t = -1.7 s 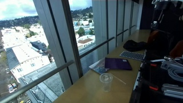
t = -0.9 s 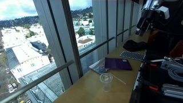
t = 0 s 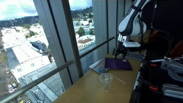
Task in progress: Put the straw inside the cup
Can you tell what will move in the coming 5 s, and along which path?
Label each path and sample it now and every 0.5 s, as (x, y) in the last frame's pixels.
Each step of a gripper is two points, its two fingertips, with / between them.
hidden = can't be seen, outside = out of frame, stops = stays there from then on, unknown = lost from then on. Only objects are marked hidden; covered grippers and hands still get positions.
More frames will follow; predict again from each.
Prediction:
clear plastic straw: (118, 79) (118, 79) (118, 79) (118, 79) (119, 78) (119, 77) (120, 75) (121, 68) (124, 58) (126, 48) (121, 54)
gripper: (123, 59)/(115, 60) (122, 69)/(115, 71) (122, 73)/(116, 76) (122, 75)/(116, 78) (121, 76)/(117, 78) (119, 77)/(119, 77) (119, 77)/(119, 77) (121, 70)/(121, 70) (129, 62)/(129, 62) (126, 49)/(126, 49) (115, 53)/(115, 53)

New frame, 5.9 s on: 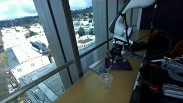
clear plastic straw: (112, 64) (113, 67) (112, 68) (111, 69) (110, 70) (110, 70) (110, 68) (110, 67) (110, 68) (109, 68) (108, 68)
gripper: (113, 65)/(113, 65) (114, 68)/(113, 68) (112, 69)/(112, 69) (111, 70)/(111, 70) (111, 71)/(111, 71) (111, 71)/(111, 71) (111, 70)/(111, 70) (111, 68)/(111, 68) (111, 69)/(111, 69) (110, 69)/(110, 69) (109, 68)/(109, 68)

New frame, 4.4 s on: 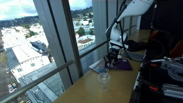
clear plastic straw: (109, 68) (108, 67) (110, 69) (109, 69) (108, 68) (108, 68) (107, 68) (106, 75) stops
gripper: (110, 69)/(110, 69) (109, 68)/(109, 68) (110, 71)/(110, 70) (110, 71)/(110, 71) (109, 69)/(108, 69) (109, 69)/(109, 69) (107, 69)/(107, 68) (108, 69)/(102, 67) (111, 62)/(98, 58) (128, 56)/(115, 54) (132, 54)/(125, 54)

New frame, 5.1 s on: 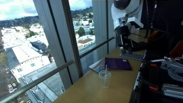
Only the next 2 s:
gripper: (131, 54)/(125, 54) (122, 52)/(119, 53) (114, 49)/(113, 51) (111, 48)/(110, 50) (111, 48)/(110, 50)

